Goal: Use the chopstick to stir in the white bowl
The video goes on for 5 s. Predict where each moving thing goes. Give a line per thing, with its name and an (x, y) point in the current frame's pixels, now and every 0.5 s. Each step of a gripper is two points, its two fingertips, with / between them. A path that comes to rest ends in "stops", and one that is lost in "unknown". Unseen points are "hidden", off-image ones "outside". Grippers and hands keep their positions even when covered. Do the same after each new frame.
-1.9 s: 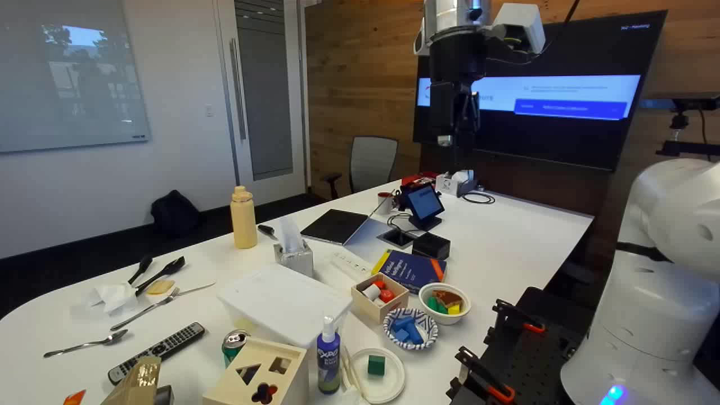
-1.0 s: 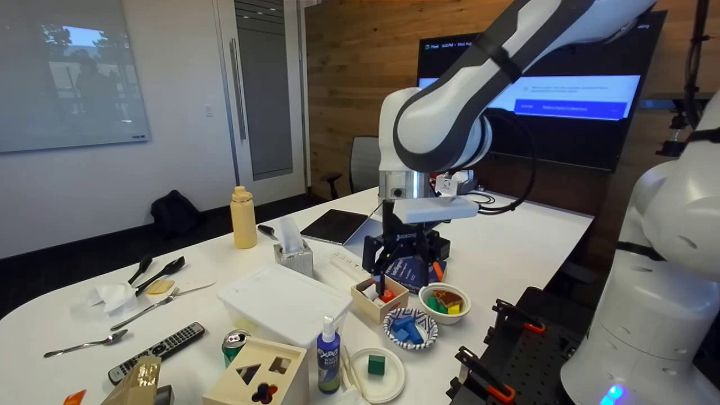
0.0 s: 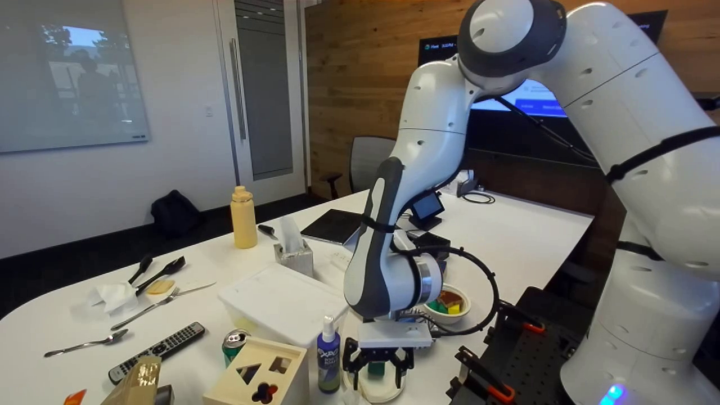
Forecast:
wooden chopsticks: (352, 376) (356, 384) (359, 392) (362, 399) (358, 394) (356, 380) (368, 349) (397, 312) (408, 302) (408, 308) (412, 307)
white paper tissue: (351, 401) (350, 401) (349, 401) (349, 402) (345, 402) (339, 399) (348, 384) (382, 360) (392, 342) (393, 339) (392, 335)
gripper: (396, 383)/(358, 385) (386, 384)/(349, 384) (378, 391)/(357, 391) (364, 392)/(362, 392) (359, 388)/(357, 388) (354, 376)/(352, 375) (369, 334)/(366, 333) (402, 308)/(400, 307) (415, 298)/(413, 297) stops

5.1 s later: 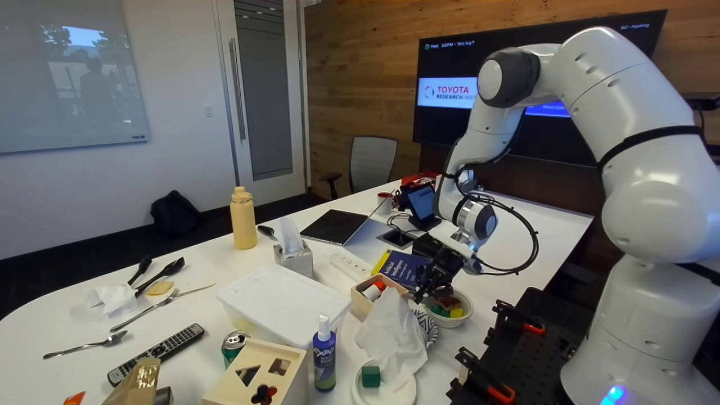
wooden chopsticks: (413, 307) (420, 305) (420, 305) (426, 307) (434, 310) (427, 308) (420, 305) (424, 306) stops
gripper: (417, 303)/(415, 302) (426, 299)/(425, 298) (422, 300)/(421, 299) (430, 301)/(429, 301) (440, 306)/(439, 306) (436, 302)/(435, 301) (423, 301)/(422, 300) (429, 301)/(427, 300) (431, 301)/(430, 300) (419, 300)/(418, 299) (422, 303)/(421, 302)

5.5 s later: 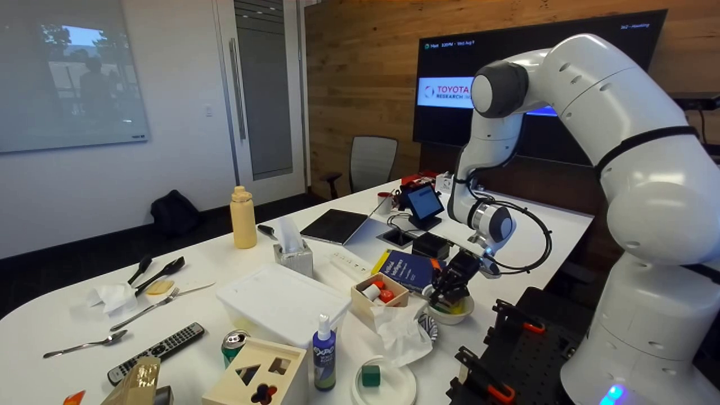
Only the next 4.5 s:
wooden chopsticks: (428, 307) (422, 309) (420, 312) (422, 308) (415, 327) (404, 358) (388, 372) (371, 387) (361, 388) (354, 382)
gripper: (433, 305)/(431, 303) (428, 308)/(427, 307) (423, 309)/(422, 308) (429, 308)/(428, 307) (424, 312)/(422, 311) (405, 353)/(403, 353) (382, 384)/(380, 384) (372, 381)/(370, 381) (360, 390)/(358, 390) (368, 383)/(346, 382)

